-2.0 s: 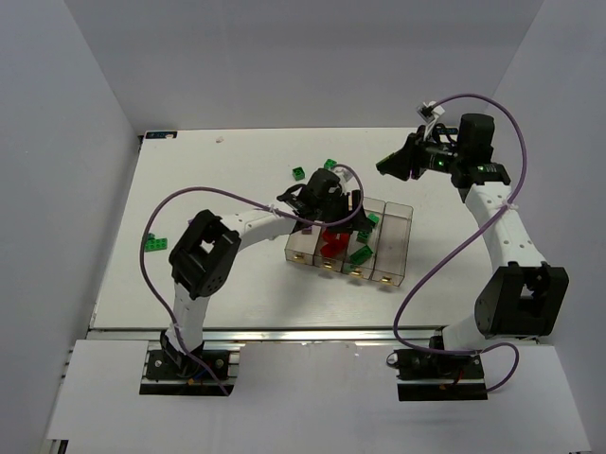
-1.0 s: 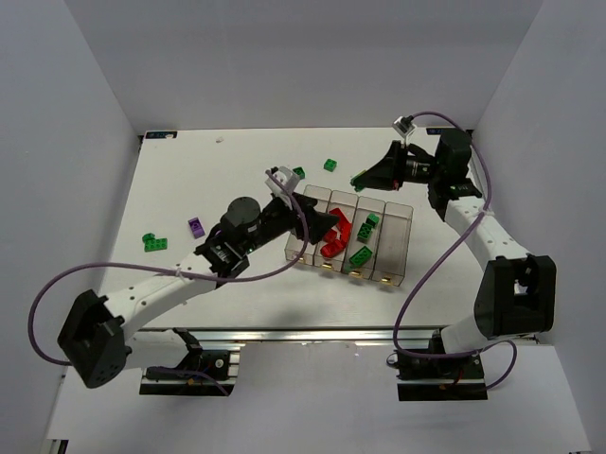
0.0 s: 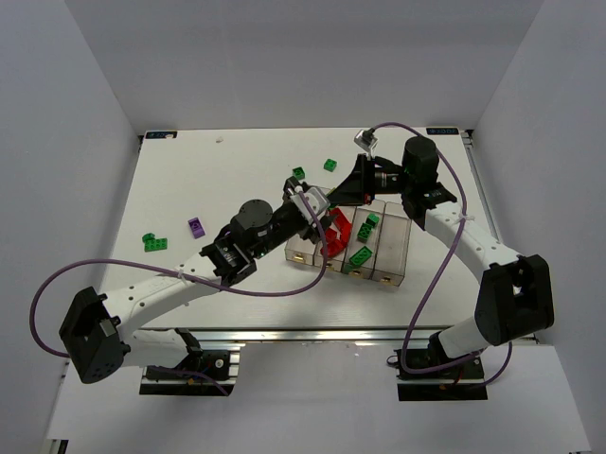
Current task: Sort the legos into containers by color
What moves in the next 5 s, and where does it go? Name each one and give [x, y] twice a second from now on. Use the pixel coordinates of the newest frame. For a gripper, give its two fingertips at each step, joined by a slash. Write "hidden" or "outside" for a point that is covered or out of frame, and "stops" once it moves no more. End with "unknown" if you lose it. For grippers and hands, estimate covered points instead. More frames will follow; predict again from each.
green square lego brick: [330, 202] [330, 203] [329, 203] [328, 203] [326, 208] [325, 207] [315, 218] [320, 224] [340, 228] [360, 232] [364, 245]
lime square lego brick: [331, 194] [330, 193] [330, 193] [329, 194] [329, 201] [329, 200] [353, 196] [372, 206] [382, 226] [393, 246] [396, 252]
robot's left gripper: [319, 188]/[339, 212] [329, 194]/[338, 205] [330, 196]/[338, 207] [326, 196]/[335, 207] [324, 202]/[333, 212] [323, 200]/[332, 211] [312, 215]/[321, 225] [332, 223]/[340, 231] [372, 214]/[381, 218] [367, 230]/[376, 231] [356, 232]/[374, 234]
robot's right gripper: [323, 199]/[323, 201] [323, 199]/[323, 200] [322, 199]/[324, 203] [324, 200]/[326, 202] [325, 198]/[327, 200] [326, 198]/[327, 199] [355, 186]/[357, 186] [382, 216]/[390, 214] [390, 239]/[408, 231] [401, 230]/[424, 220] [398, 226]/[419, 215]

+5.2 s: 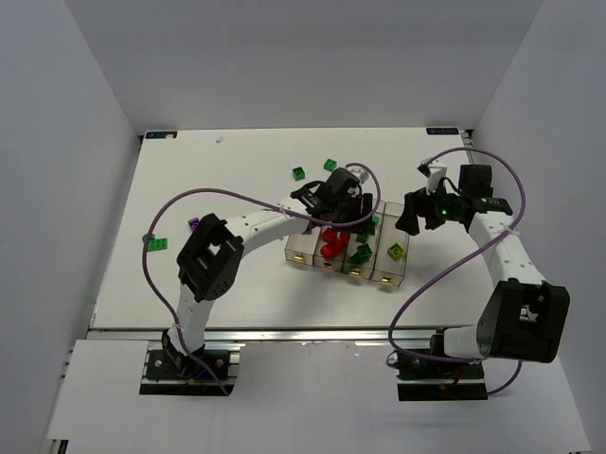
green square lego brick: [329, 165] [329, 165] [329, 165] [329, 165] [329, 165] [329, 165] [331, 163] [343, 167] [362, 216] [365, 233] [366, 231]
robot's left gripper: [356, 231]/[374, 232] [297, 210]/[309, 207] [252, 234]/[271, 224] [245, 240]/[264, 229] [242, 246]/[261, 234] [243, 247]/[262, 235] [245, 245]/[264, 233] [251, 240]/[269, 228] [261, 235]/[280, 225] [271, 201]/[290, 191] [287, 173]/[307, 166]
robot's right gripper: [397, 224]/[418, 214] [373, 193]/[391, 179] [327, 167]/[346, 157] [325, 166]/[347, 157] [322, 165]/[341, 154] [324, 168]/[335, 161] [325, 175]/[332, 169] [352, 160]/[357, 153] [362, 225]/[366, 218] [361, 229]/[373, 210] [375, 198]/[375, 198]

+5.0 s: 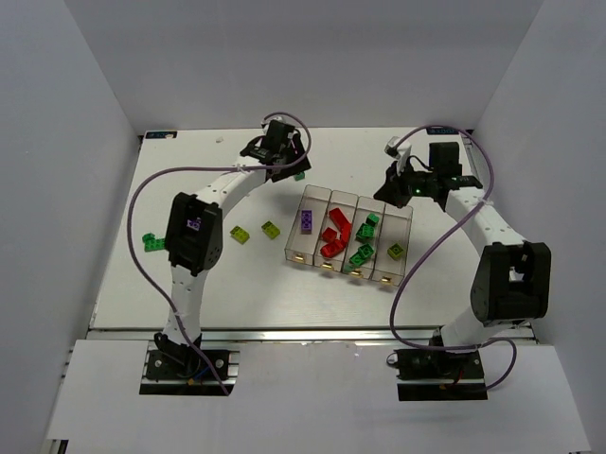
green square lego brick: [298, 173] [298, 173] [298, 173] hidden hidden hidden hidden [363, 258] [363, 265] stops
robot's left gripper: [287, 175]/[307, 167] [287, 170]/[308, 165] [288, 176]/[305, 174] [288, 174]/[298, 173] [282, 178]/[292, 176] [321, 200]/[330, 200] [352, 234]/[361, 235] [356, 243]/[370, 246] [332, 216]/[332, 216] [230, 226]/[246, 217] [206, 246]/[223, 233]
robot's right gripper: [374, 196]/[375, 196] [371, 204]/[372, 203] [373, 206]/[374, 204] [373, 207]/[374, 205] [373, 206]/[373, 206] [375, 207]/[375, 207] [383, 208]/[383, 208] [383, 210]/[384, 209] [369, 209]/[371, 206] [275, 210]/[284, 198] [267, 231]/[280, 217]

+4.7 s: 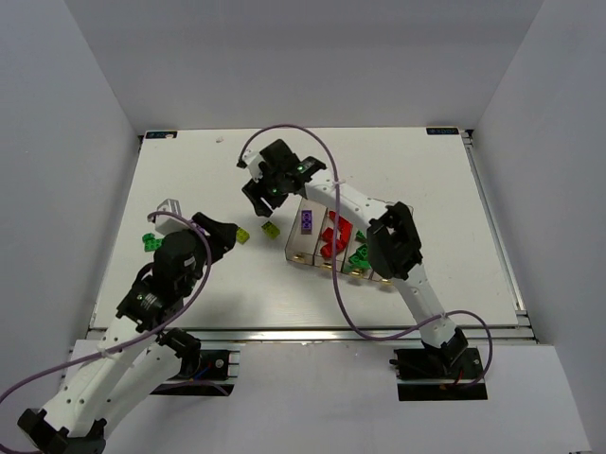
lime rectangular lego brick: [271, 230] [271, 230] [271, 230] [295, 206] [347, 206] [384, 231] [393, 232] stops
lime rectangular lego brick: [240, 235] [240, 235] [240, 235] [240, 235] hidden hidden [240, 235] [240, 235] [241, 235] [242, 233] [293, 228]
robot's left gripper: [219, 235]/[235, 224] [205, 248]/[223, 234] [209, 249]/[227, 234] [221, 255]/[238, 241] [228, 255]/[247, 239] [232, 246]/[252, 230] [226, 245]/[248, 226] [228, 238]/[249, 222] [232, 241]/[251, 229] [238, 235]/[247, 230] [302, 207]/[311, 204]
robot's right gripper: [259, 213]/[270, 199] [267, 232]/[279, 219] [271, 233]/[277, 225] [270, 205]/[272, 196] [362, 223]/[369, 217] [382, 232]/[390, 227] [380, 237]/[395, 227] [381, 215]/[390, 207] [372, 215]/[374, 212] [377, 215]/[379, 212] [388, 205]/[388, 205]

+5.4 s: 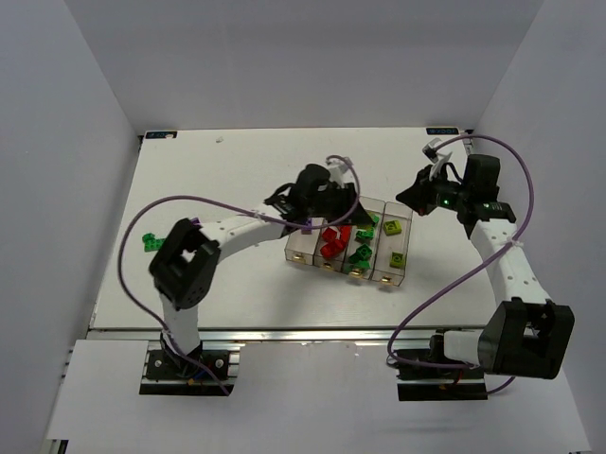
lime rectangular lego brick: [364, 224] [386, 233] [389, 241] [385, 246] stops
purple rounded lego brick: [196, 227] [196, 227] [196, 227] [196, 227] [196, 227] [196, 227] [195, 227] [193, 228] [240, 221] [300, 224] [310, 232]
robot's left gripper: [363, 220]/[371, 220] [392, 232]/[399, 232] [388, 234]/[403, 235] [313, 212]/[313, 212] [198, 230]/[215, 219] [197, 226]/[215, 218] [186, 231]/[206, 224] [186, 230]/[196, 226] [258, 209]/[267, 205] [299, 221]/[308, 219] [291, 214]/[291, 214]
robot's right gripper: [397, 196]/[397, 196] [405, 193]/[405, 193] [407, 193]/[407, 193] [400, 200]/[400, 200] [375, 222]/[382, 214] [374, 225]/[381, 217] [375, 225]/[382, 217] [376, 225]/[383, 217] [379, 220]/[379, 220] stops

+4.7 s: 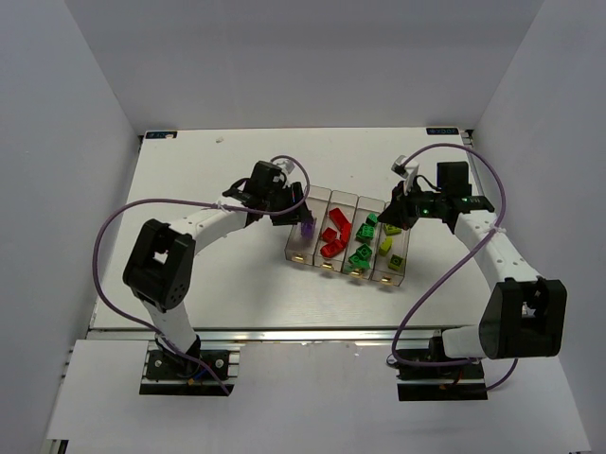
long green lego brick: hidden hidden hidden [155, 245] [155, 245] [163, 253] [232, 225] [326, 210] [360, 228] [366, 243] [366, 245]
robot's left gripper: [298, 221]/[312, 219] [255, 214]/[255, 214] [150, 260]/[166, 238] [151, 251]/[162, 229] [151, 254]/[159, 238] [158, 255]/[162, 246] [226, 222]/[232, 214] [333, 210]/[340, 207] [362, 232]/[370, 232] [356, 228]/[365, 228] [191, 223]/[211, 201]
robot's right gripper: [378, 217]/[379, 217] [375, 219]/[376, 218] [366, 227]/[368, 223] [365, 226]/[368, 222] [366, 226]/[369, 222] [368, 224]/[371, 220] [371, 222]/[374, 218] [395, 206]/[400, 203] [400, 205]/[405, 202] [399, 206]/[403, 203] [376, 226]/[379, 222]

